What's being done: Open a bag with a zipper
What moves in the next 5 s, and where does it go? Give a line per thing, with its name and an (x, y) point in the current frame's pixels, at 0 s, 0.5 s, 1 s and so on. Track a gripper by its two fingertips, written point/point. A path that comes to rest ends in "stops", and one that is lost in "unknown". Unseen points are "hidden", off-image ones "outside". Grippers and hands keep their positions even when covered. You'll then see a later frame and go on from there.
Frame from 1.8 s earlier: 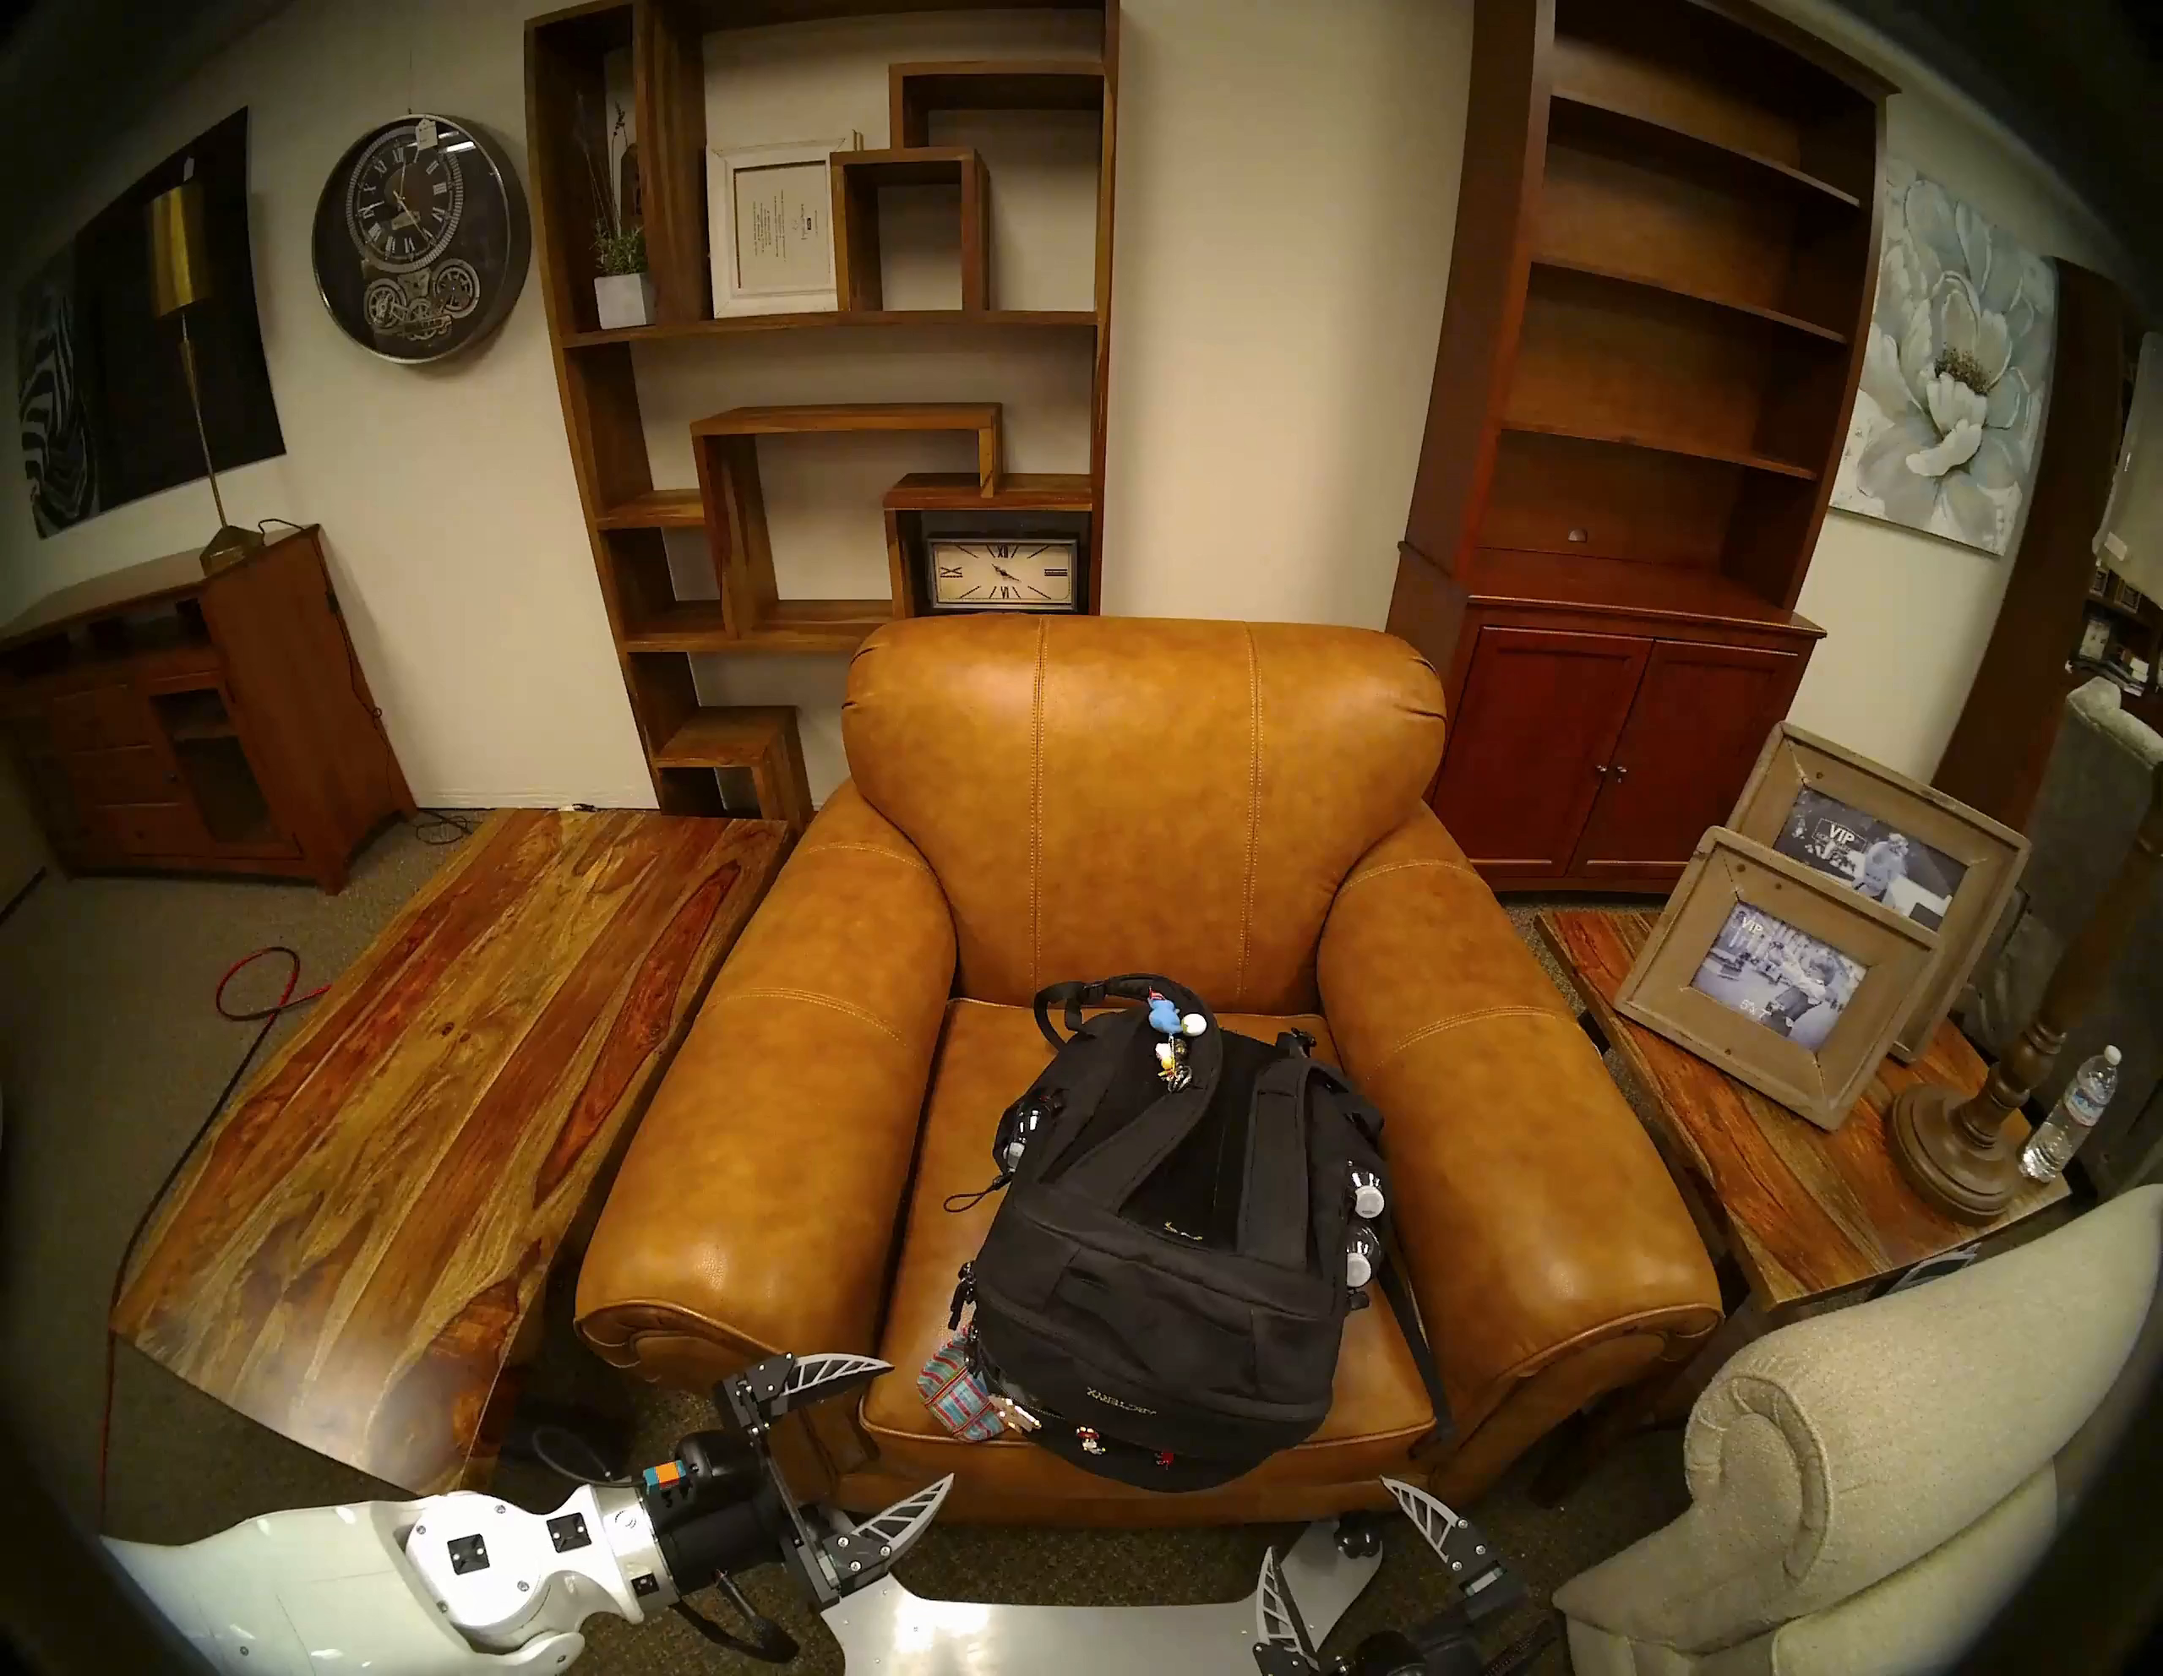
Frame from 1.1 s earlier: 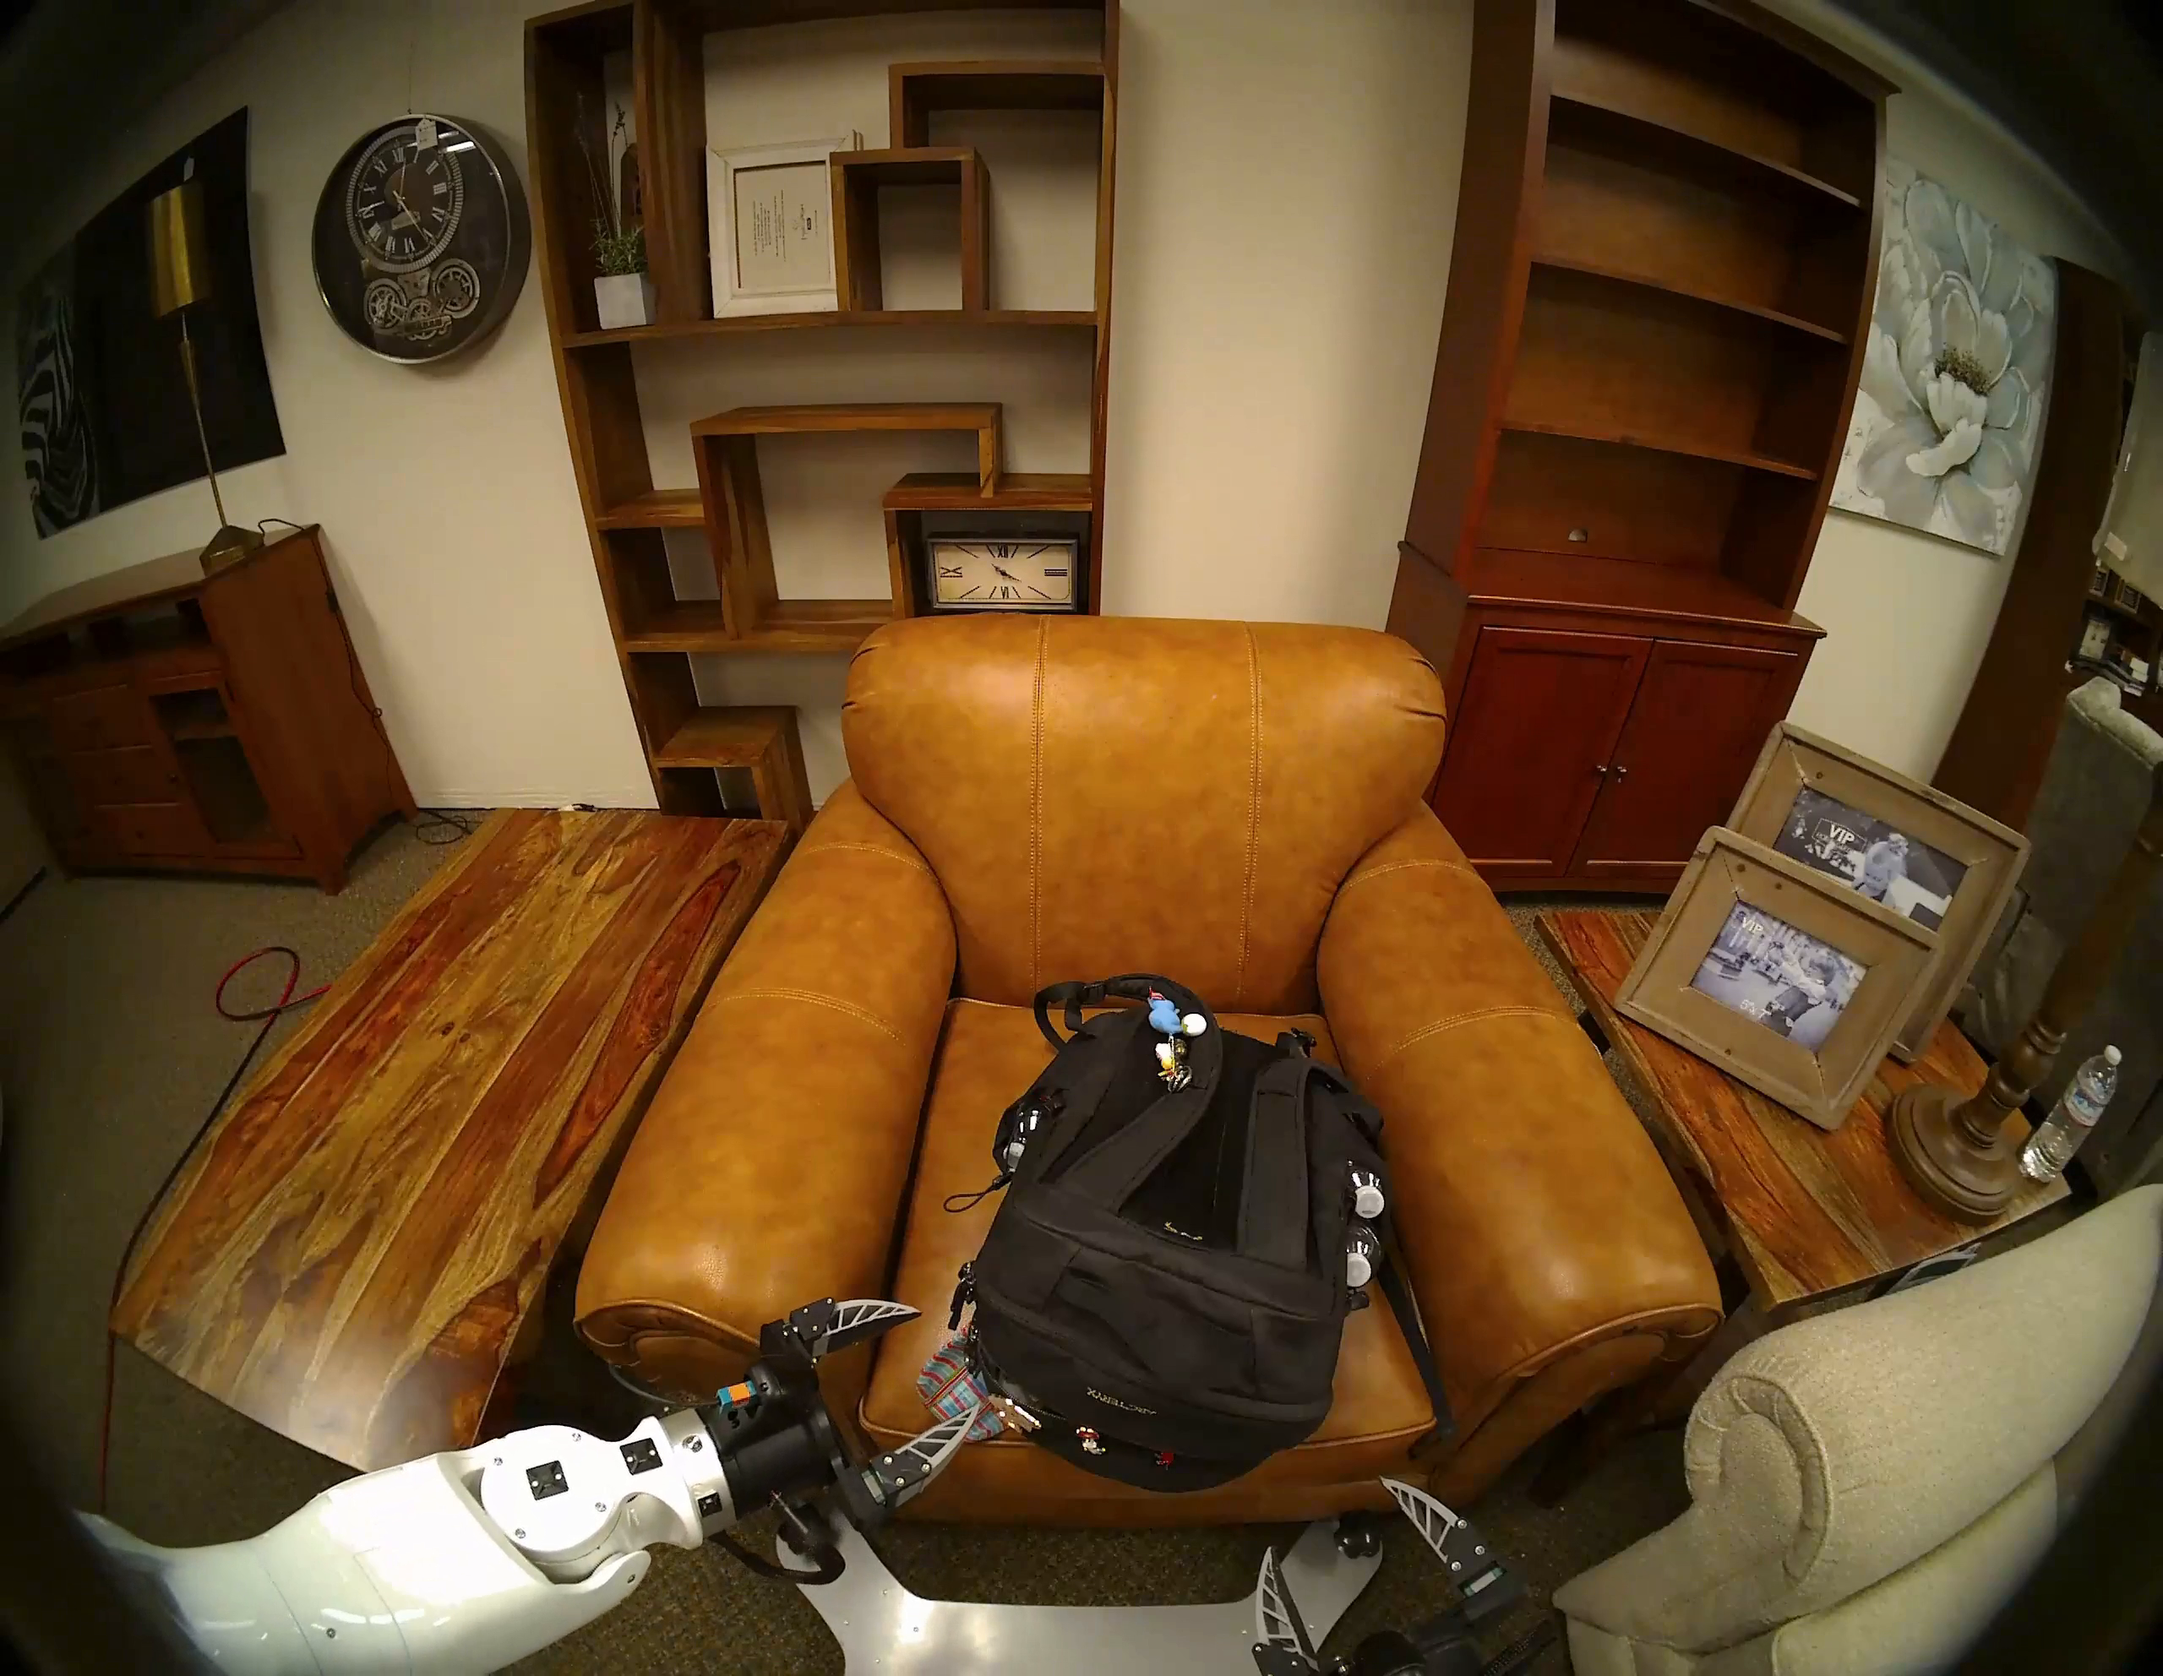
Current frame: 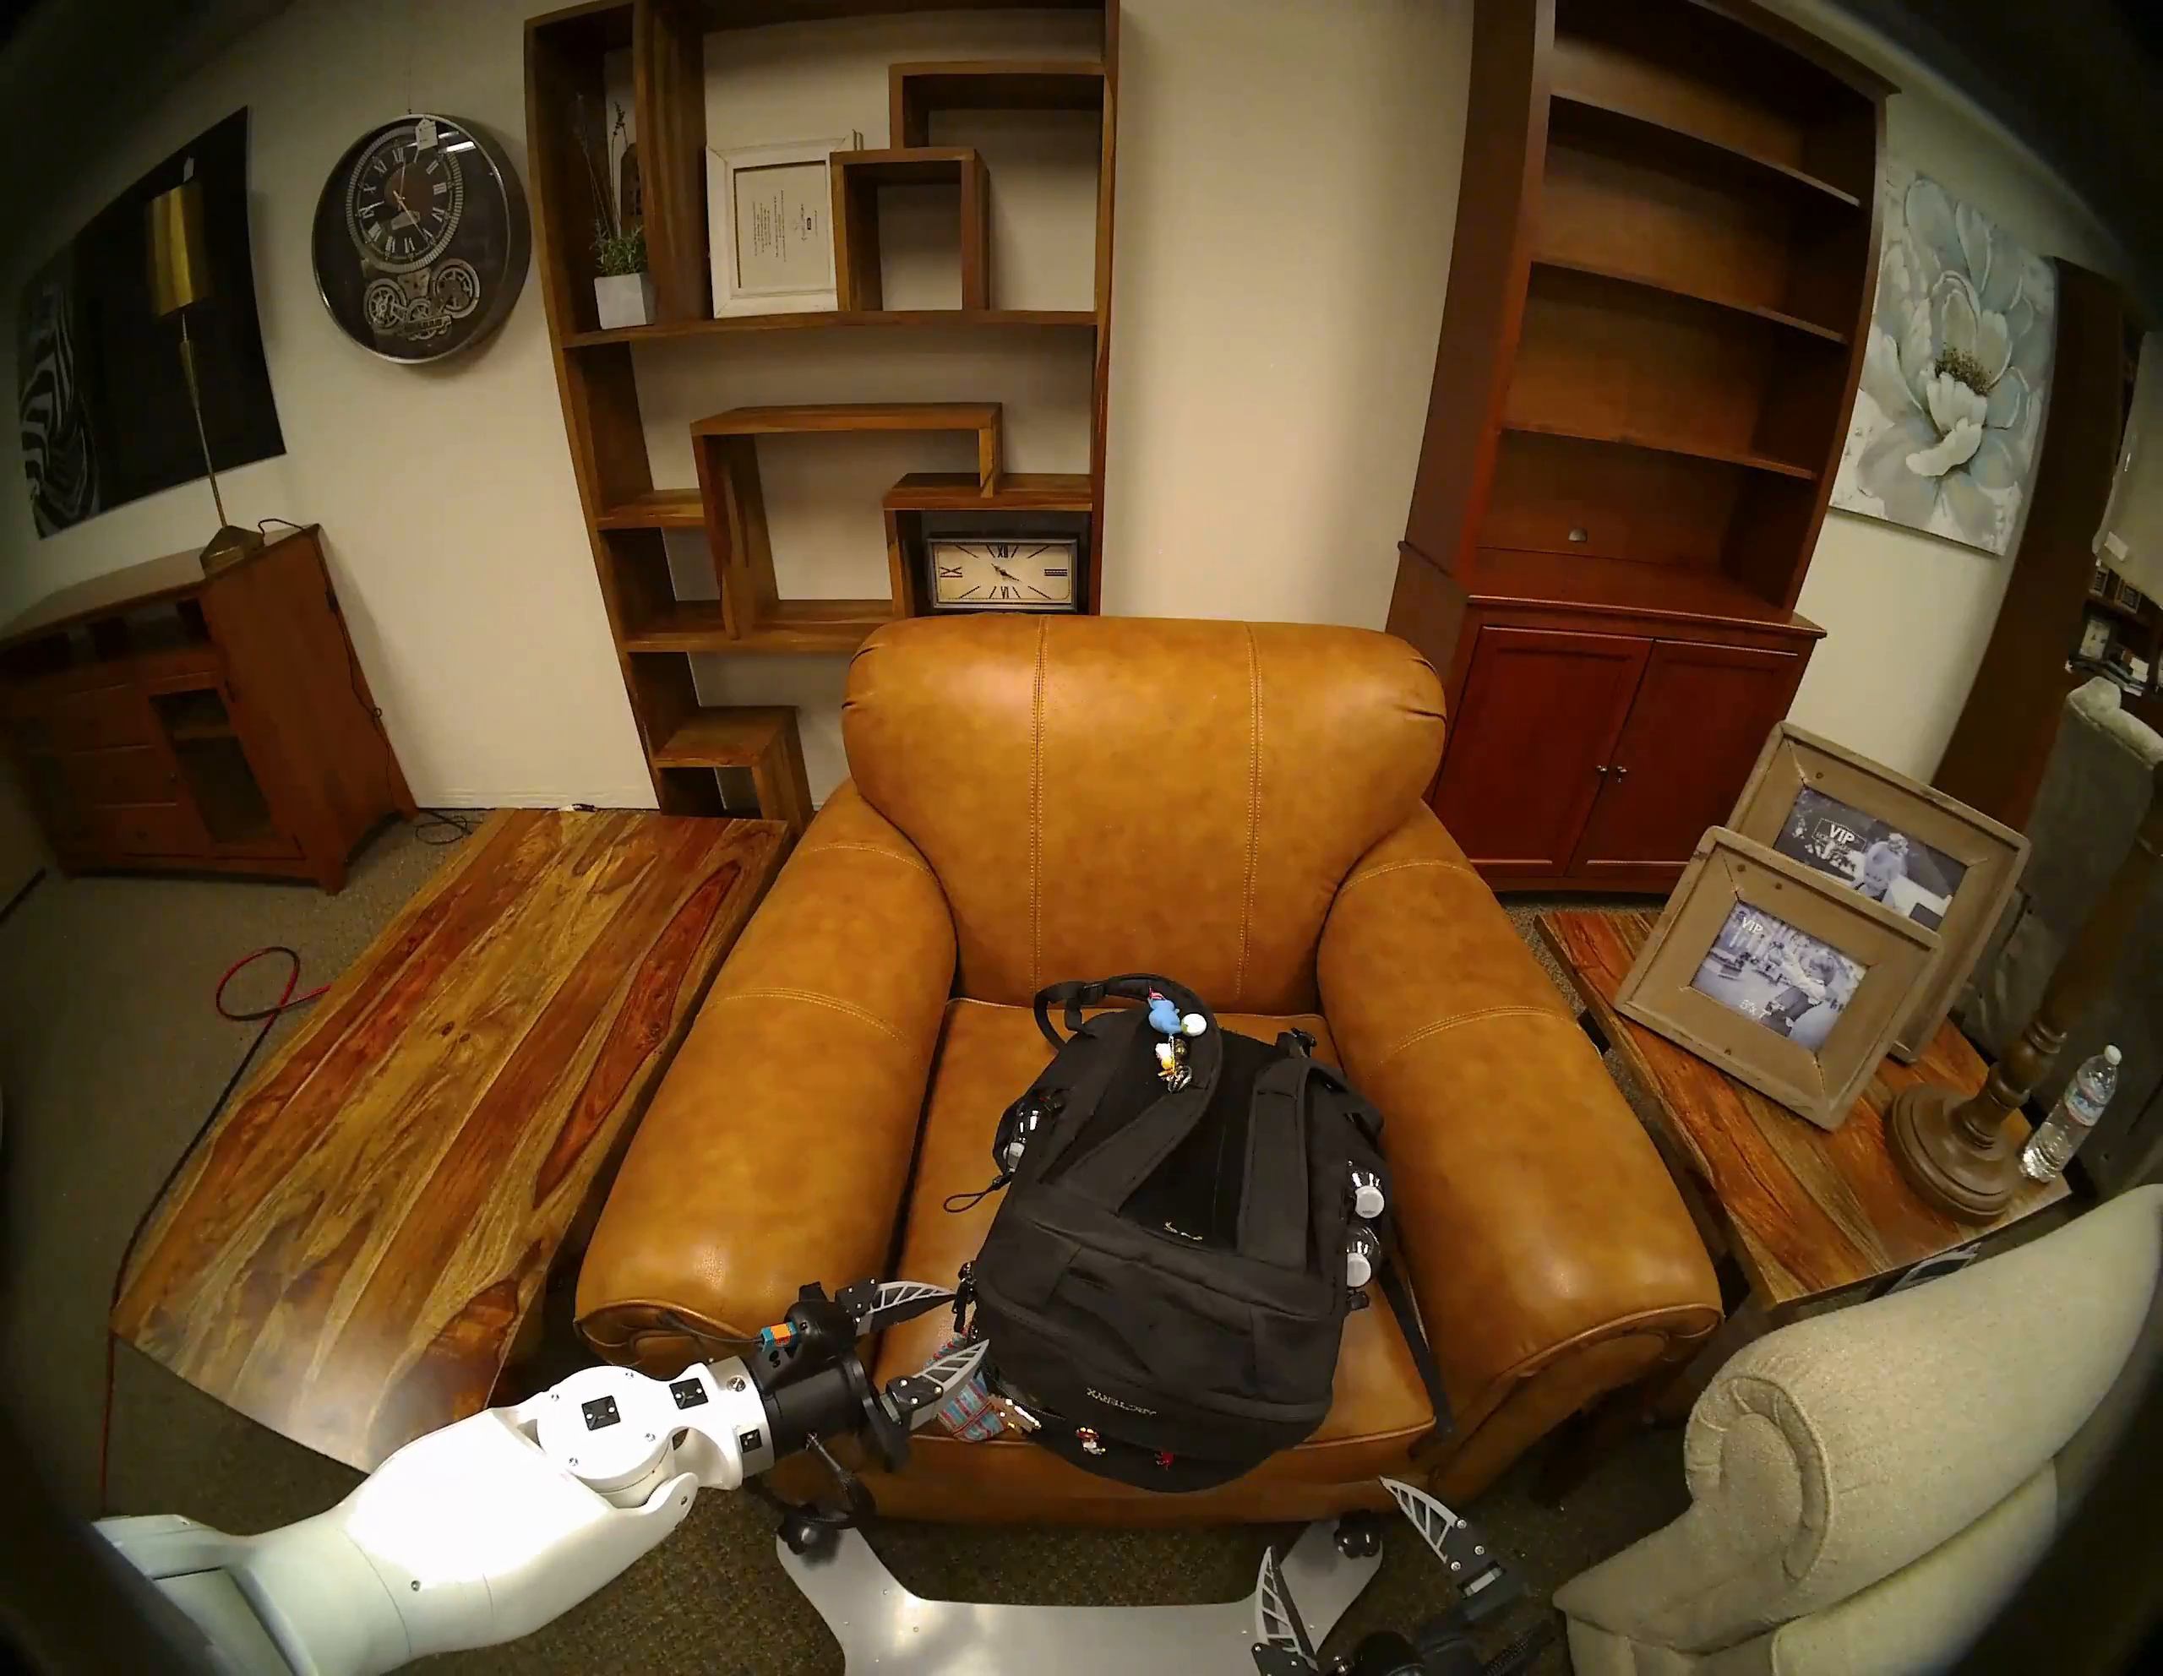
robot's left gripper: (956, 1287)/(989, 1336) (959, 1285)/(983, 1319) (974, 1294)/(978, 1299) (977, 1330)/(980, 1334) (1026, 1381)/(1028, 1385) (1070, 1419)/(1073, 1423) (1141, 1444)/(1144, 1449) (1203, 1456)/(1205, 1461) (1251, 1459)/(1254, 1464) (1285, 1454)/(1288, 1458) (1318, 1449)/(1321, 1453)

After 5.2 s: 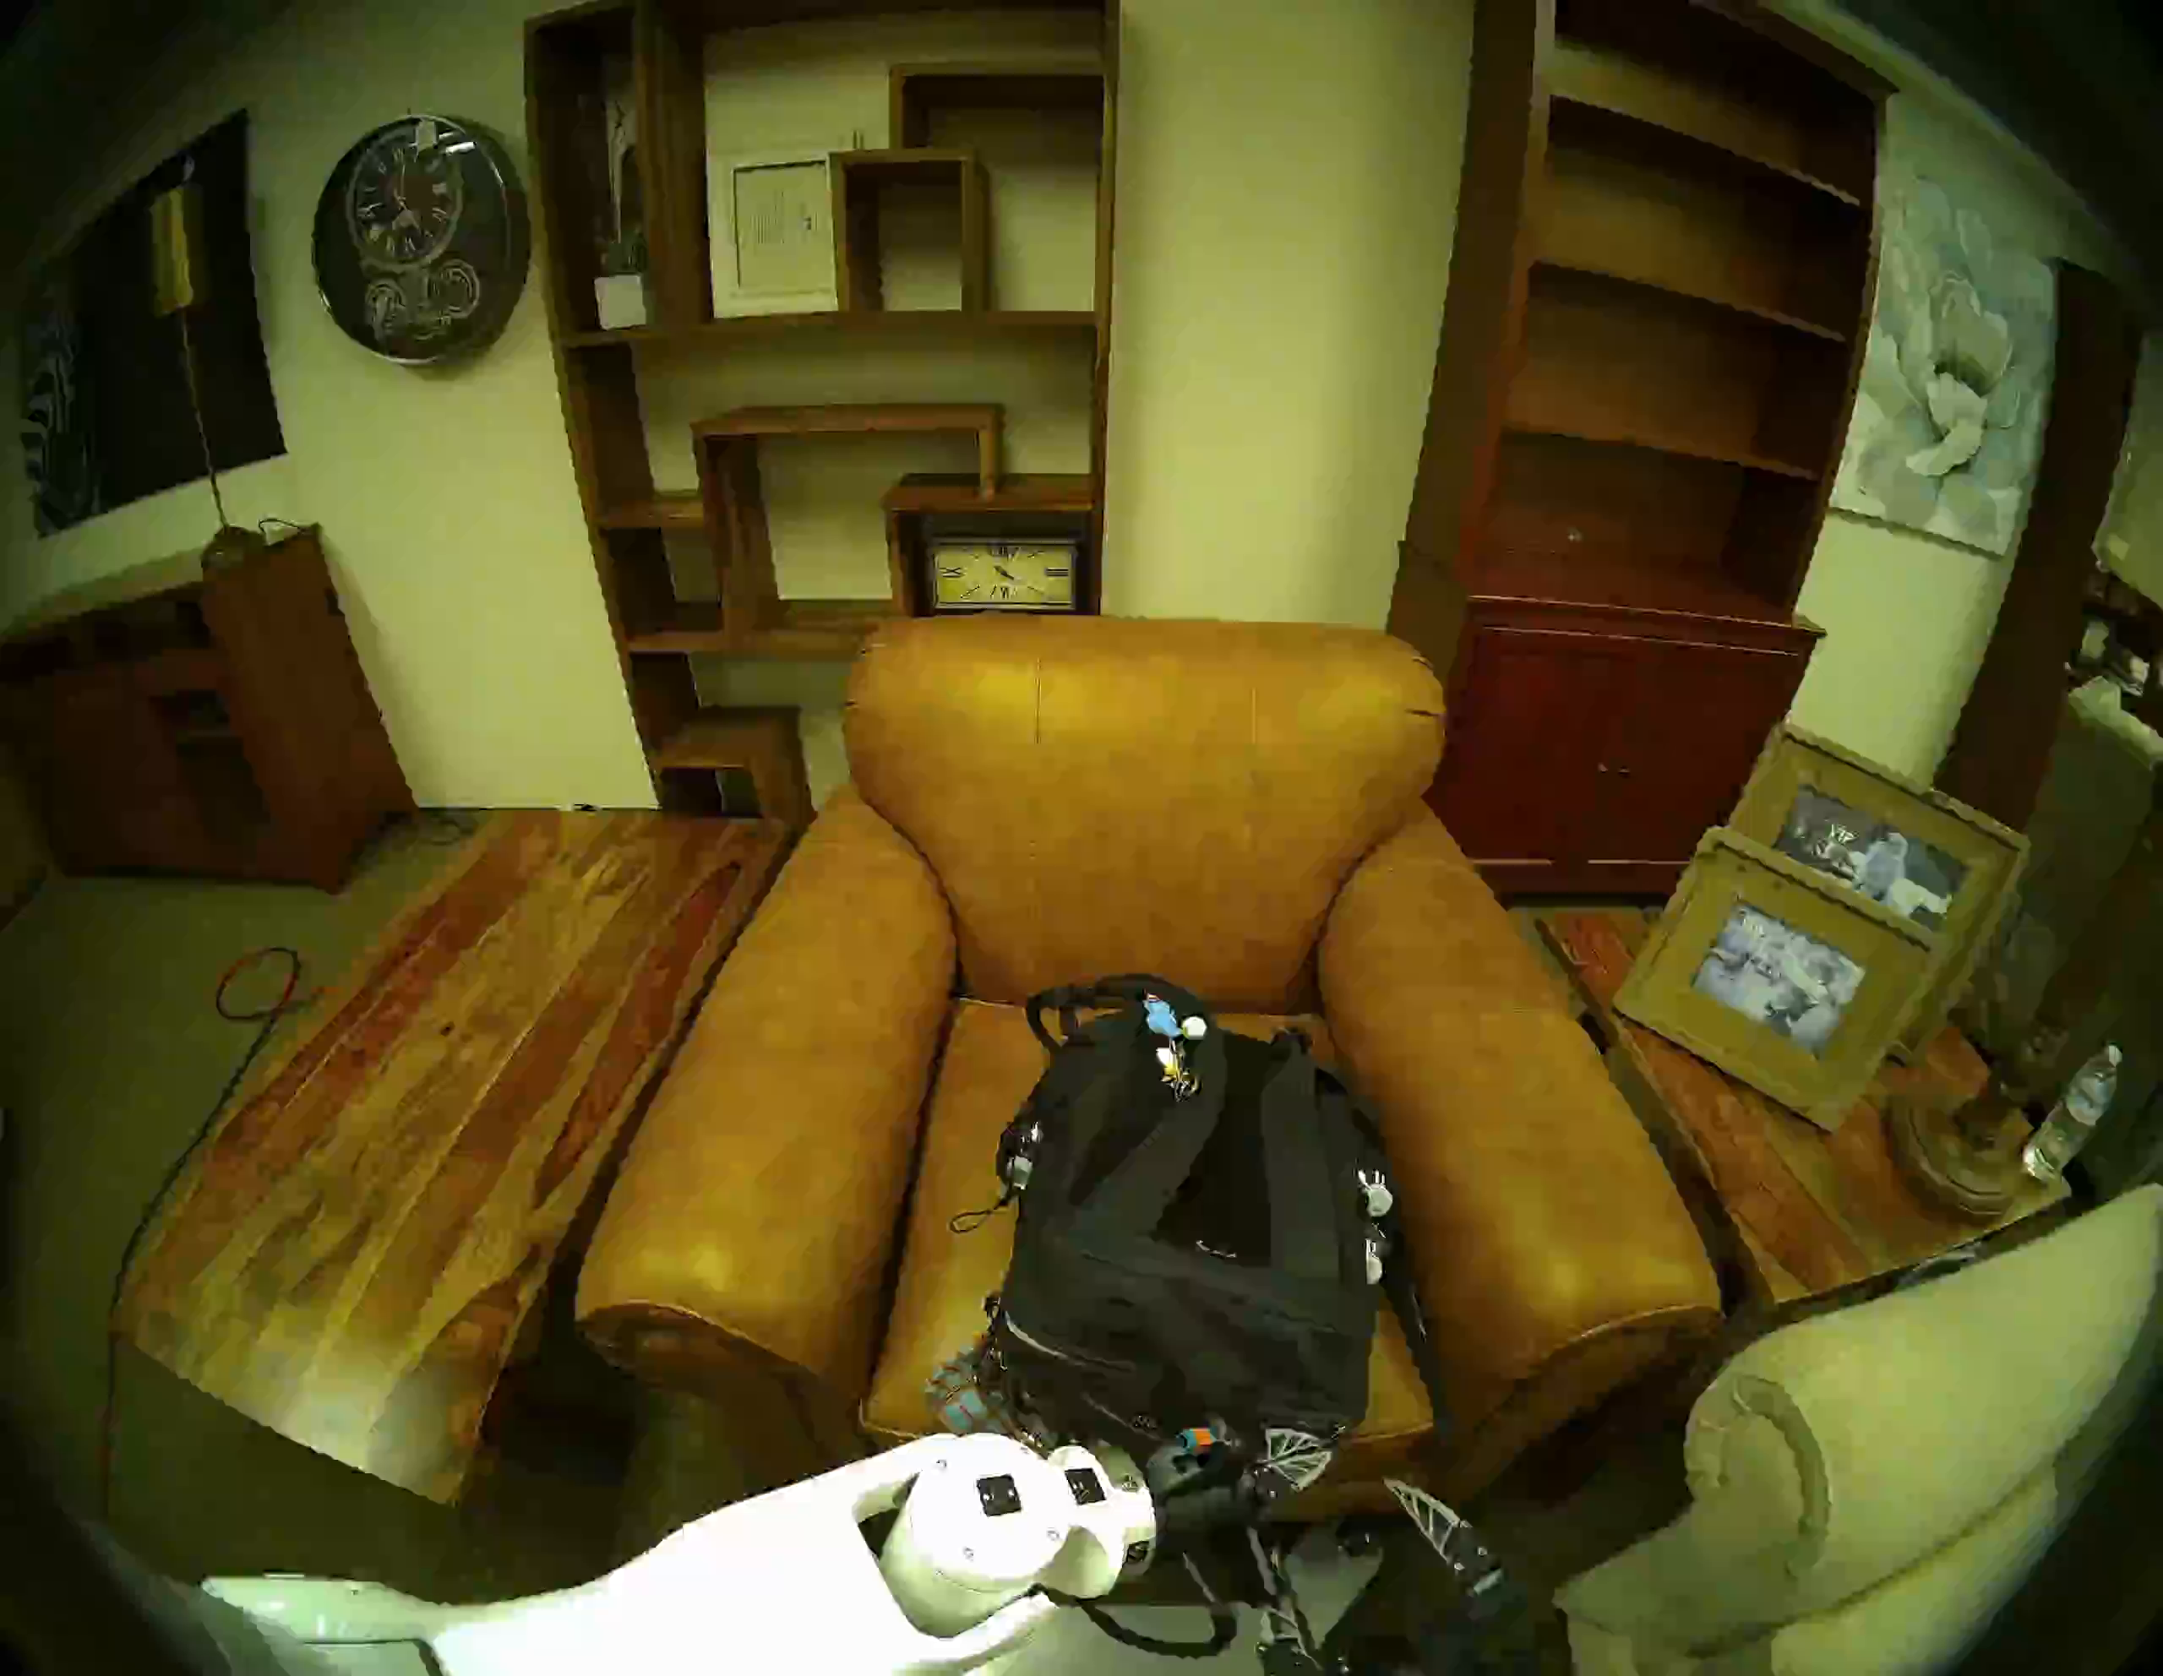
robot's left gripper: (1326, 1448)/(1329, 1453) (1342, 1452)/(1344, 1457) (1372, 1468)/(1375, 1476) (1396, 1431)/(1436, 1522) (1253, 1327)/(1309, 1427) (1106, 1331)/(1164, 1427) (992, 1325)/(1056, 1419) (917, 1357)/(983, 1449) (903, 1399)/(968, 1491) stops
robot's right gripper: (1381, 1478)/(1274, 1547) (1476, 1563)/(1365, 1633) (1492, 1584)/(1379, 1653) (1486, 1542)/(1376, 1606) (1477, 1453)/(1373, 1515) (1434, 1411)/(1342, 1476) (1373, 1414)/(1319, 1456) (1363, 1423)/(1339, 1442) (1378, 1426)/(1374, 1430) (1395, 1416)/(1392, 1418) (1392, 1413)/(1388, 1415)

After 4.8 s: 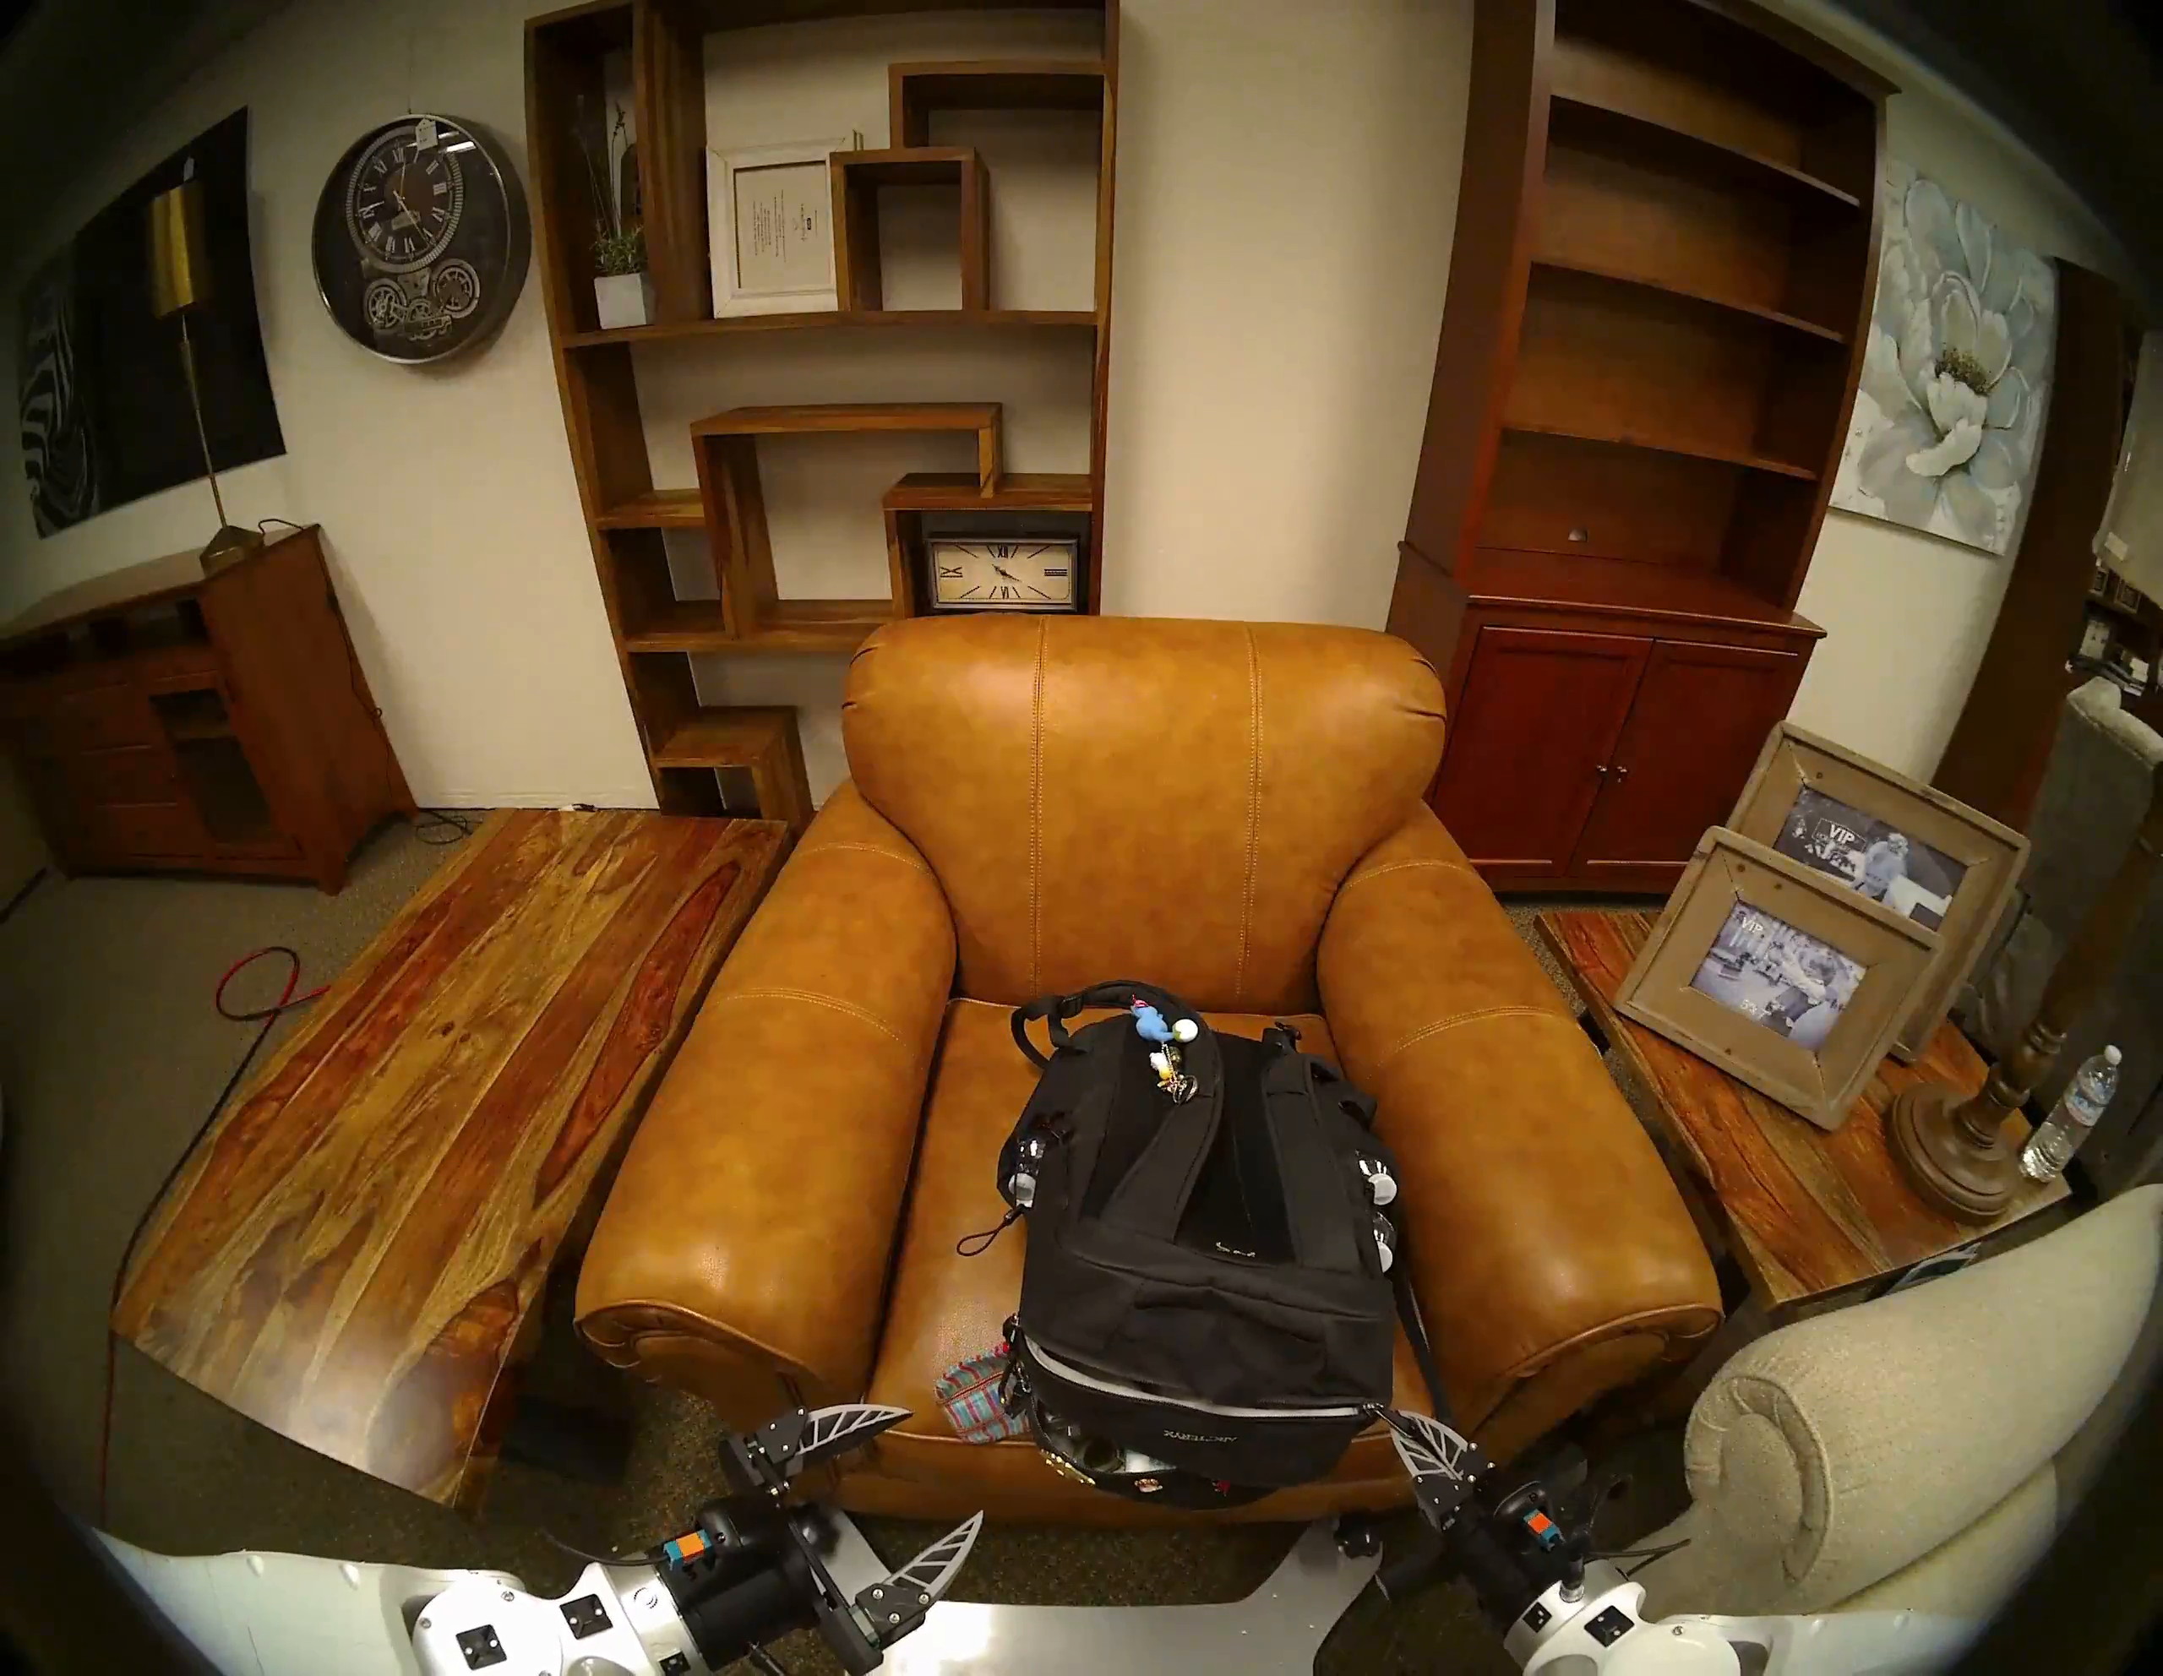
robot's right gripper: (1393, 1409)/(1389, 1412) (1392, 1422)/(1377, 1432) (1384, 1414)/(1361, 1429) (1388, 1431)/(1385, 1433) (1395, 1408)/(1391, 1411) (1404, 1400)/(1400, 1402) (1415, 1427)/(1412, 1429) (1416, 1394)/(1413, 1396) (1406, 1378)/(1404, 1380) (1391, 1339)/(1388, 1341) (1341, 1428)/(1261, 1499)

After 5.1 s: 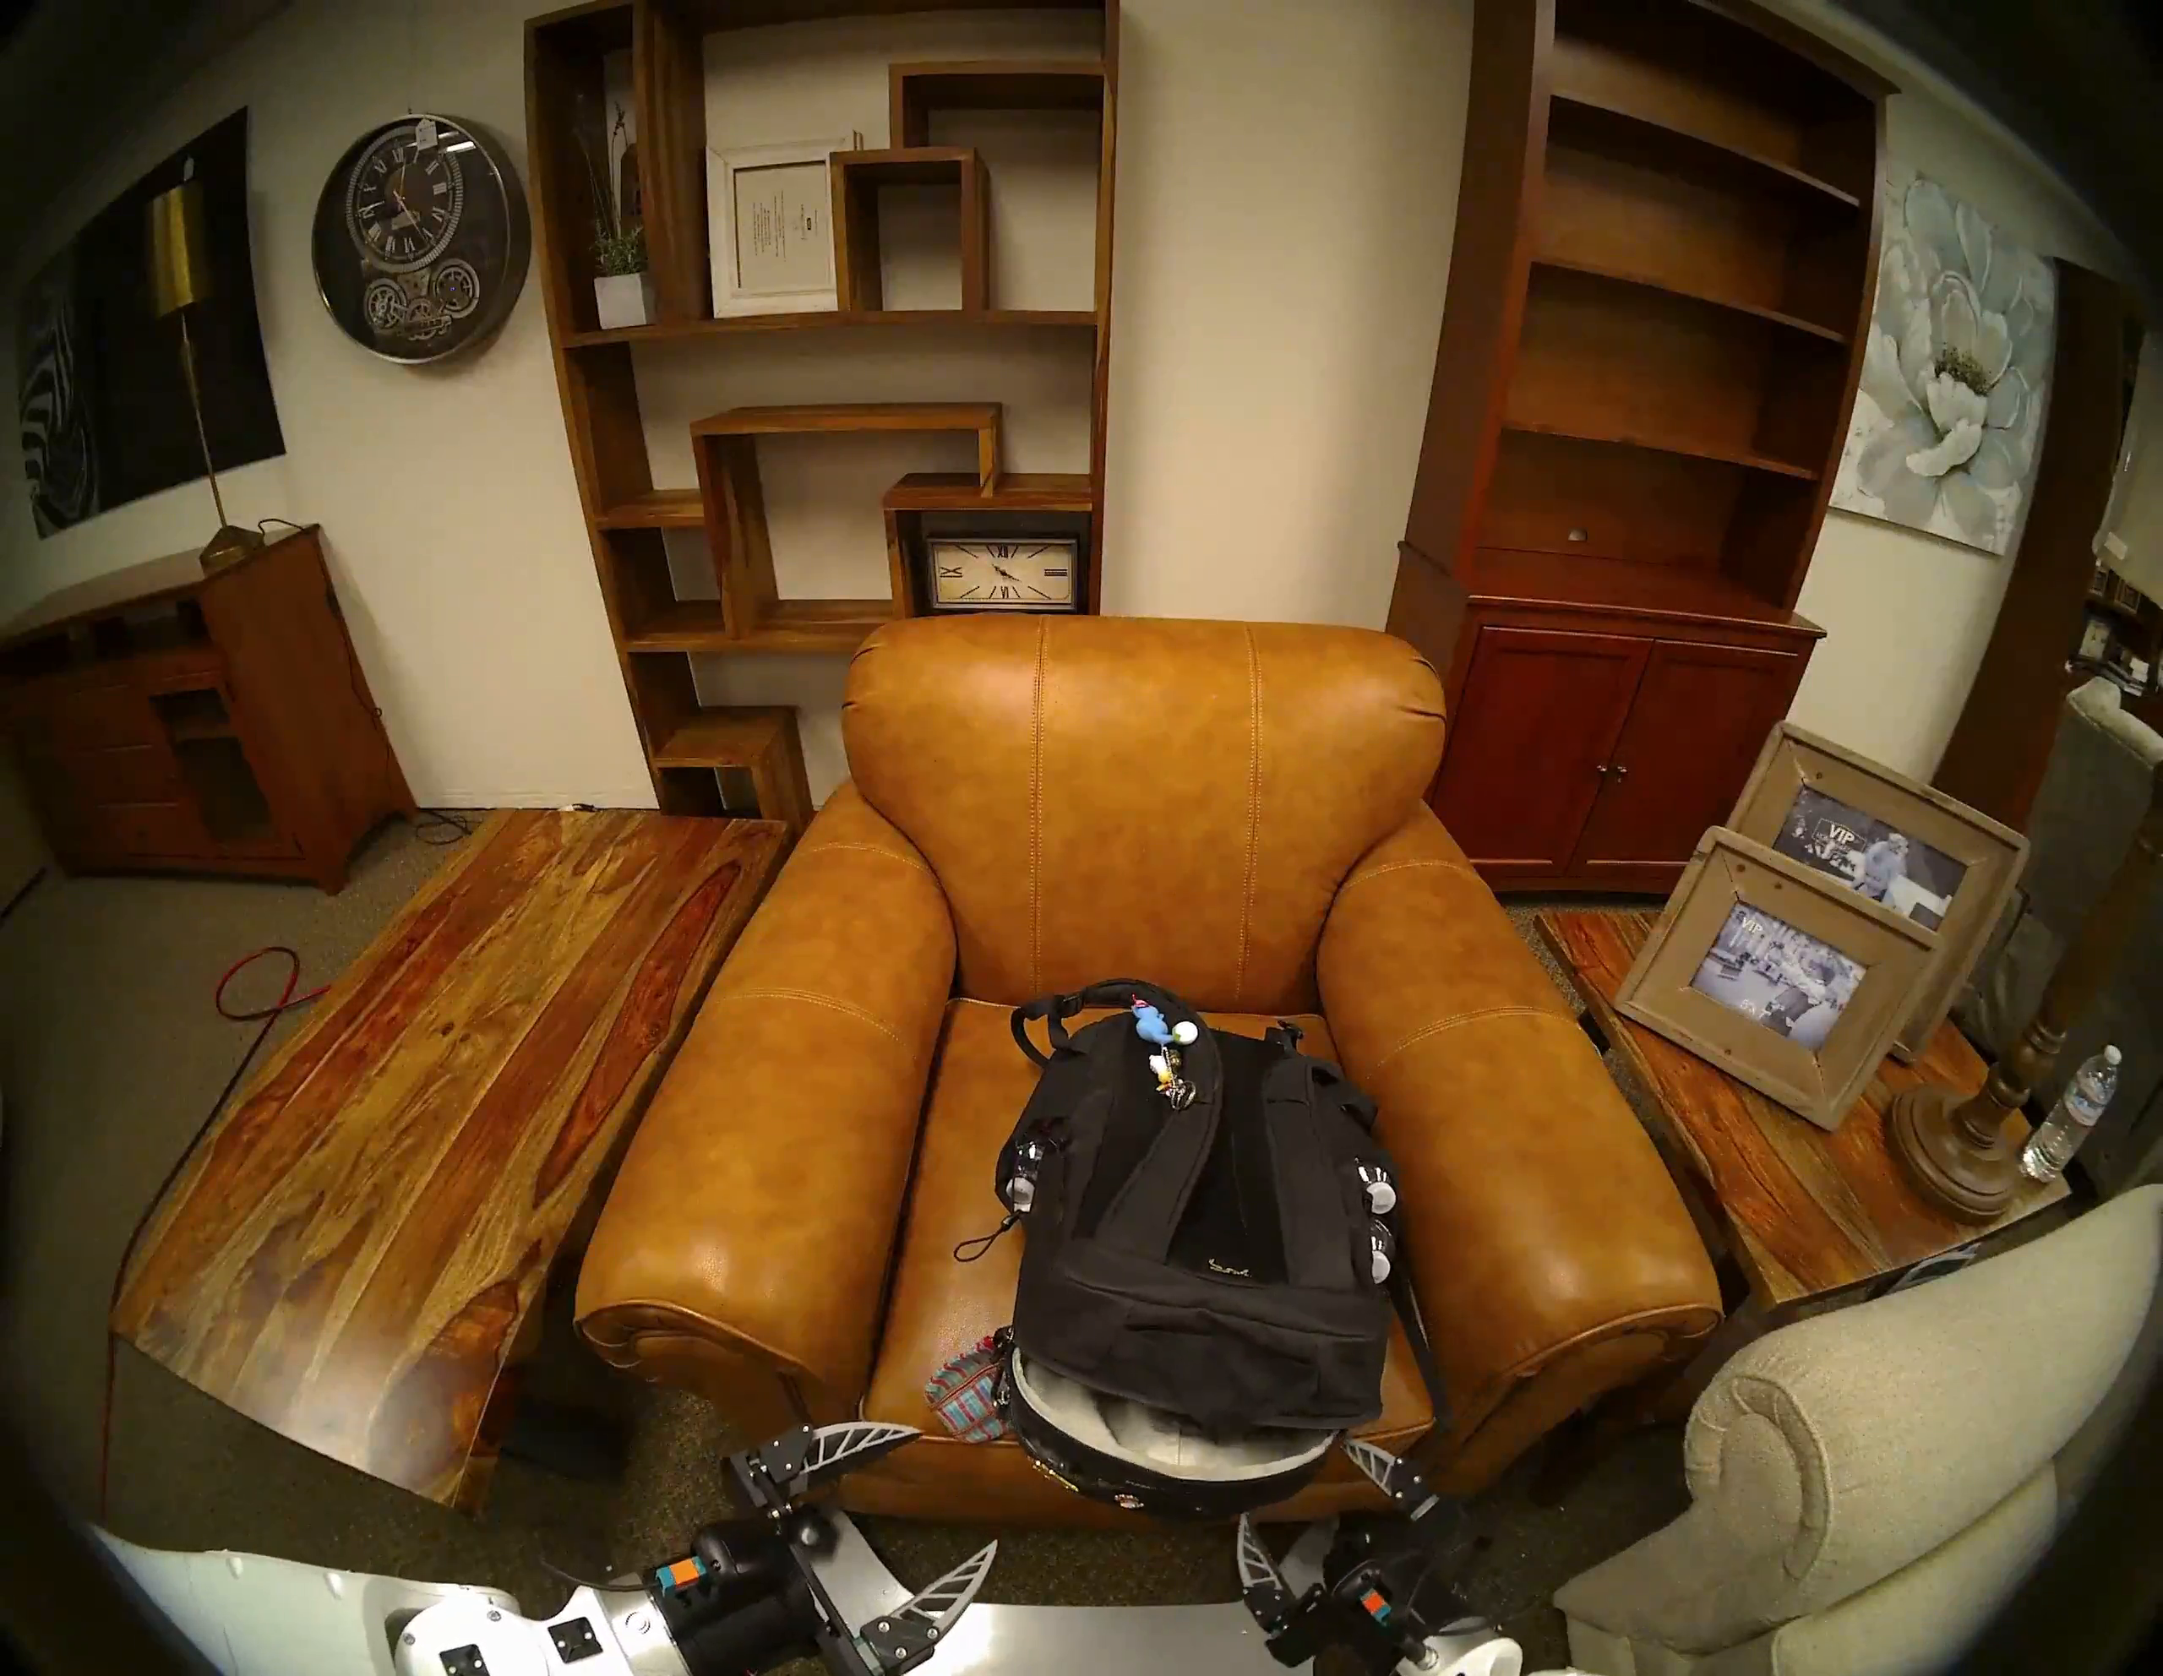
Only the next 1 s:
robot's left gripper: (924, 1431)/(997, 1540) (923, 1483)/(988, 1602) (925, 1494)/(988, 1614)
robot's right gripper: (1321, 1440)/(1238, 1512) (1307, 1443)/(1211, 1519) (1364, 1465)/(1259, 1545)

